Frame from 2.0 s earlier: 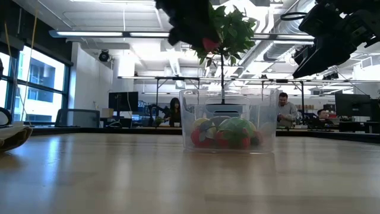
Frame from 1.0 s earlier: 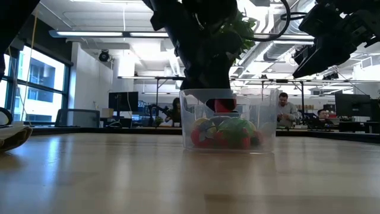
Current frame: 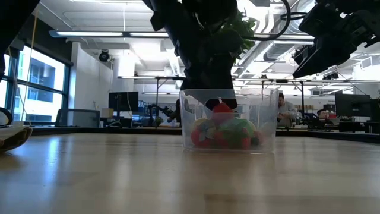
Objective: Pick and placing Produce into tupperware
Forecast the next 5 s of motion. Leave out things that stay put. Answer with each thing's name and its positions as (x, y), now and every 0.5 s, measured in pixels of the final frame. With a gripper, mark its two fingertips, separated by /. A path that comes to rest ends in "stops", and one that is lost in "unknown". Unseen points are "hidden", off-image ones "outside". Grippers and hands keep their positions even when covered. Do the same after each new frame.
robot's left gripper: (221, 114)/(232, 107) (230, 82)/(240, 72) (195, 49)/(194, 39) (174, 12)/(174, 9) outside outside (202, 17)/(202, 17) (207, 20)/(207, 20) (225, 24)/(225, 24) (243, 34)/(243, 34) (177, 31)/(177, 31)

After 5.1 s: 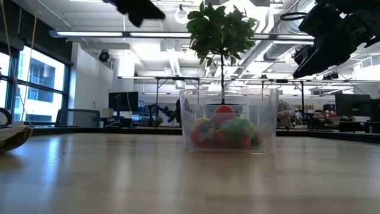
robot's left gripper: (166, 21)/(166, 21) (119, 14)/(118, 13) (106, 21)/(106, 21) (95, 20)/(94, 19) (86, 20)/(86, 20) (95, 25)/(95, 25) (101, 45)/(101, 45) (102, 53)/(102, 52) stops
robot's right gripper: (298, 74)/(294, 76) (298, 74)/(294, 76) (298, 74)/(294, 76) (298, 74)/(294, 76) (298, 74)/(294, 76) (298, 74)/(294, 76) (298, 74)/(294, 76) (298, 74)/(294, 76) (298, 74)/(294, 76) (273, 32)/(271, 37) outside

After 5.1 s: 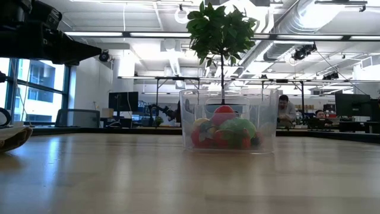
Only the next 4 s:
robot's right gripper: outside outside outside (297, 18)/(297, 18) (293, 57)/(293, 57) (294, 62)/(294, 63) stops

